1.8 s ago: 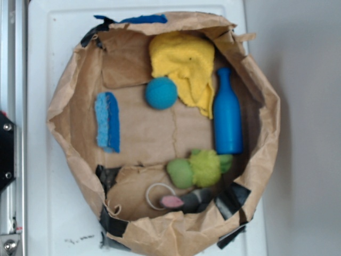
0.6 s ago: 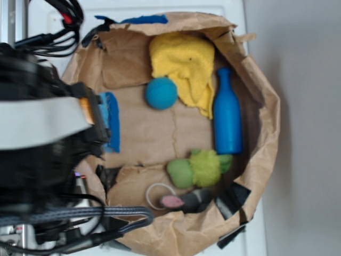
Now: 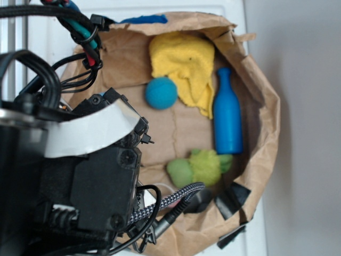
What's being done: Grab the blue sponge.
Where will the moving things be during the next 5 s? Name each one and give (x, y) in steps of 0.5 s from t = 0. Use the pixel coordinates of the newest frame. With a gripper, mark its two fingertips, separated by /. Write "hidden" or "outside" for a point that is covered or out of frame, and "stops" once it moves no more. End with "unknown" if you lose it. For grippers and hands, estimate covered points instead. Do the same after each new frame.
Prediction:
black robot gripper: (85, 141)/(123, 181) (92, 135)/(130, 175) (127, 117)/(165, 155) (165, 103)/(202, 139) (143, 96)/(180, 129) (120, 95)/(161, 115) (124, 96)/(169, 110) (146, 94)/(193, 107) (141, 99)/(186, 109) (119, 105)/(162, 115) (109, 103)/(152, 113)

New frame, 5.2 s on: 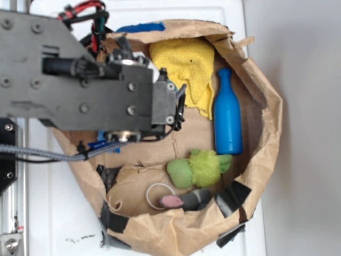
blue sponge: (108, 122) (108, 122) hidden (111, 124) (111, 124) (111, 122) (111, 120) (120, 118) (133, 117) (144, 113) (168, 108)
black robot gripper: (107, 101)/(149, 111) (109, 107)/(151, 118) (109, 122)/(149, 133) (111, 111)/(147, 133) (109, 109)/(145, 133) (102, 109)/(136, 127) (94, 109)/(128, 121) (104, 116)/(131, 125) (123, 119)/(143, 125) (133, 114)/(152, 122) (155, 108)/(173, 119)

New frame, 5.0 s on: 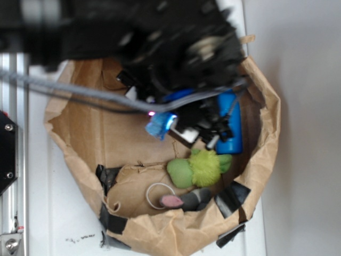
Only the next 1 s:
blue sponge: (168, 108) (155, 101) (133, 101)
black robot gripper: (155, 108)/(173, 119) (144, 94)/(162, 107) (122, 92)/(139, 105)

